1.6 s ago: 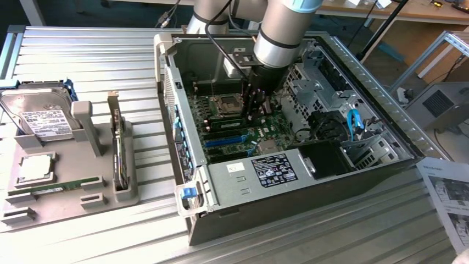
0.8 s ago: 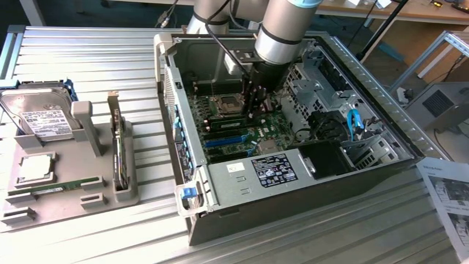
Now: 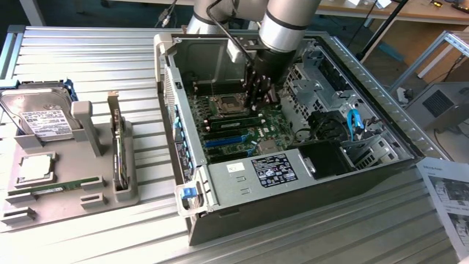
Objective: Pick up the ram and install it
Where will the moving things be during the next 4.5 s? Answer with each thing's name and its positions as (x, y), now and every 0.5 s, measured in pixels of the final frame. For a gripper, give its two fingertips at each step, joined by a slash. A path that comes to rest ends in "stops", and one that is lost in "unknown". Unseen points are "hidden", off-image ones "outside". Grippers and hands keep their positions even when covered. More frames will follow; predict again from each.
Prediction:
gripper: (249, 106)/(253, 113) (252, 100)/(255, 107) (253, 96)/(257, 103) (254, 93)/(258, 100) (257, 85)/(261, 92) (259, 80)/(263, 87) (260, 77)/(264, 84) stops

